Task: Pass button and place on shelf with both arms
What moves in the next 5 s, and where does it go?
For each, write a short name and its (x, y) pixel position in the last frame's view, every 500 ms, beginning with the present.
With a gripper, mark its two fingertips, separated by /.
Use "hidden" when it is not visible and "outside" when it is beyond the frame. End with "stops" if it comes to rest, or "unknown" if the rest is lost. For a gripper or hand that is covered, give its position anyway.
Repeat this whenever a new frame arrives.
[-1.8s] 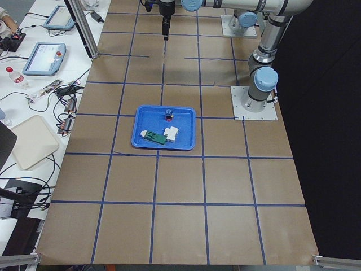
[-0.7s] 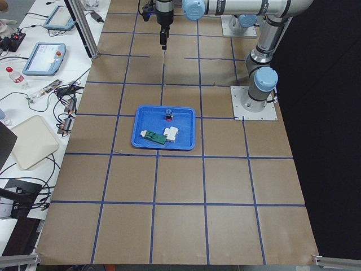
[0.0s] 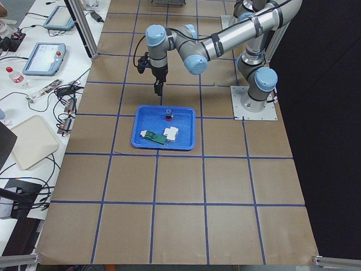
red push button: (169, 115) (169, 115) (169, 115) (169, 115) (169, 115) (167, 105) (165, 92) hidden hidden hidden hidden
robot's left gripper: (161, 95)/(164, 82) (166, 115)/(169, 101) (171, 118)/(172, 105) (170, 118)/(171, 106) (168, 118)/(170, 106) (168, 115)/(169, 110) (165, 101)/(166, 96) (162, 61)/(163, 55) (163, 25)/(164, 19) (163, 6)/outside (165, 3)/outside

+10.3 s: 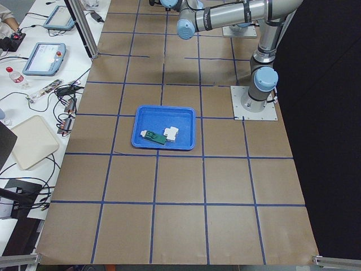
robot's left gripper: (168, 3)/outside (167, 3)/outside (162, 14)/outside (159, 28)/(158, 11) (164, 42)/(164, 30) (166, 47)/(167, 35) (166, 47)/(169, 36) (166, 47)/(169, 36) (165, 46)/(169, 34) stops

